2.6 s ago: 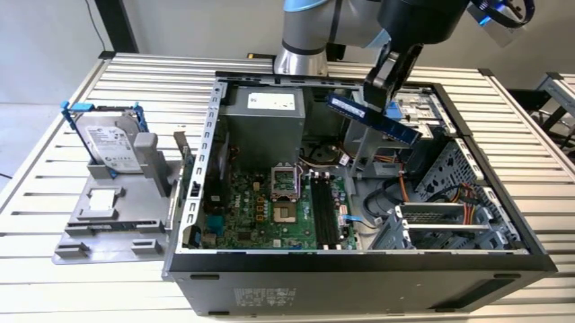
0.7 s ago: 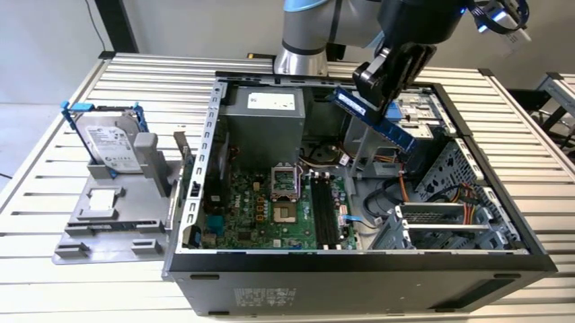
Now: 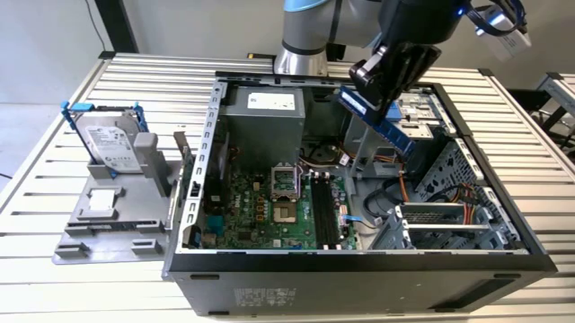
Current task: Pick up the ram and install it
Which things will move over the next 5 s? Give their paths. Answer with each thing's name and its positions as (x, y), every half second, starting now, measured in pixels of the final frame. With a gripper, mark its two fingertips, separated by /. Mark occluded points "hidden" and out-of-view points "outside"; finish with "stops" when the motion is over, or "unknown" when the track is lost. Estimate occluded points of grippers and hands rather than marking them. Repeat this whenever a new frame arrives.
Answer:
RAM stick: (376, 120) (376, 121) (377, 121) (377, 122) (377, 123) (377, 123) (377, 123) (377, 123) (376, 124) (376, 131) (375, 137)

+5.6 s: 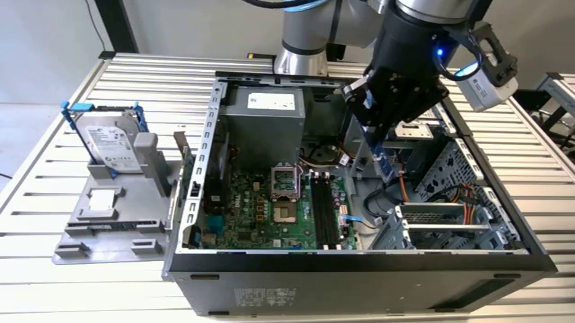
RAM stick: (375, 144) (374, 149) (373, 153) (372, 156) (372, 156) (371, 157) (369, 161) (366, 165) (363, 168) (361, 172) (359, 175)
gripper: (372, 140)/(372, 140) (373, 146)/(373, 146) (372, 149)/(372, 149) (370, 153)/(370, 153) (370, 154)/(370, 154) (370, 154)/(370, 154) (367, 158)/(367, 158) (363, 162)/(363, 162) (361, 166)/(361, 166) (359, 170)/(359, 170) (357, 173)/(357, 173)

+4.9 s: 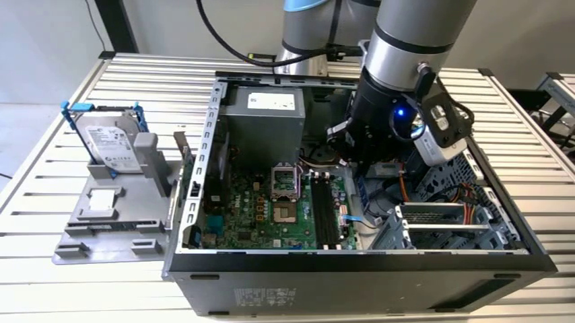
RAM stick: (359, 174) (357, 177) (354, 181) (351, 185) (348, 189) (345, 192) (343, 195) (340, 198) (339, 199) stops
gripper: (358, 173)/(358, 173) (355, 176)/(355, 176) (351, 180)/(351, 180) (348, 183)/(348, 183) (346, 187)/(346, 187) (342, 190)/(342, 190) (340, 193)/(340, 193) (339, 196)/(339, 196) (338, 197)/(338, 197) stops

